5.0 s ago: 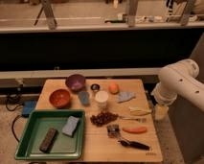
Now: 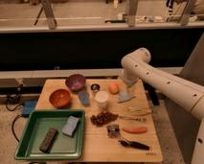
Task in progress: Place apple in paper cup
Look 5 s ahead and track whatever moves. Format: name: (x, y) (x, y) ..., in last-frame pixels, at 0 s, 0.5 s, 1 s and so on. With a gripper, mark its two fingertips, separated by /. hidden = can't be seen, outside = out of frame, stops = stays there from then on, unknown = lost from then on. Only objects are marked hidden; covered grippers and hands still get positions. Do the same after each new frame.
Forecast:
robot's right gripper: (130, 96)/(118, 80) (126, 96)/(115, 80) (123, 96)/(112, 81) (122, 96)/(111, 81) (120, 97)/(109, 82) (119, 97)/(109, 82) (119, 97)/(108, 83) (118, 97)/(107, 83) (115, 94)/(107, 84) (115, 95)/(106, 83) (117, 96)/(107, 82)

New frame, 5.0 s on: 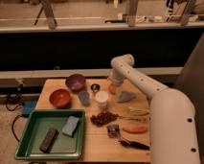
robot's right gripper: (117, 96)/(107, 82) (117, 96)/(109, 82) (117, 97)/(111, 83) (115, 92)/(113, 87) (115, 89)/(114, 88) (115, 88)/(114, 87) (114, 86)/(113, 85) (111, 87)/(110, 86) (110, 88)/(109, 86) (111, 87)/(110, 86) (110, 85)/(109, 84)

